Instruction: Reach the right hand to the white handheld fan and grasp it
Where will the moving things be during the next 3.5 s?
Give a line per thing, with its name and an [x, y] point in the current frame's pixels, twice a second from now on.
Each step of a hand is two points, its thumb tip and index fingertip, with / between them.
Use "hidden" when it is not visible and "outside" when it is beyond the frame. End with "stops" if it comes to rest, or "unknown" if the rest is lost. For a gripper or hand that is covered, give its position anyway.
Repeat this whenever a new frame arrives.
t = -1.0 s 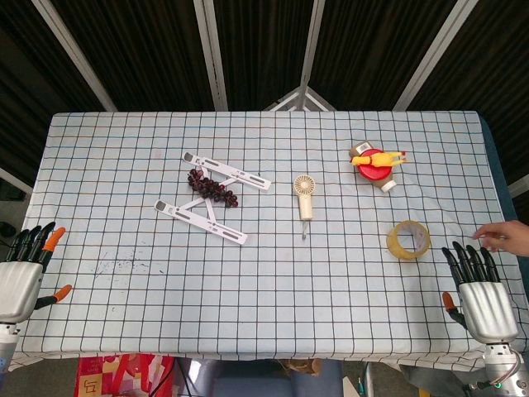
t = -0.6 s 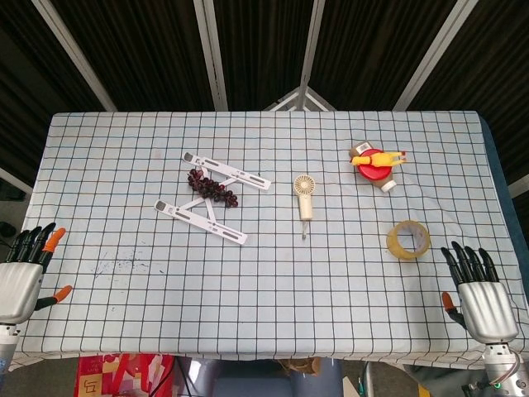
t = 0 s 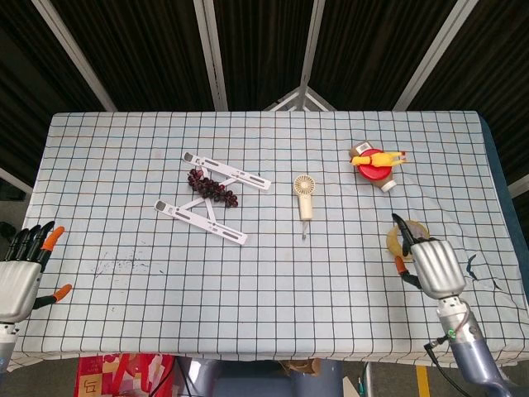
right robot hand: [398, 257]/[393, 214] [332, 230]/[318, 200] [314, 227]/[302, 200] [314, 226]/[304, 200] [315, 223]/[306, 198] [316, 222]/[307, 196] [315, 226]/[307, 198] [317, 229]/[308, 198]

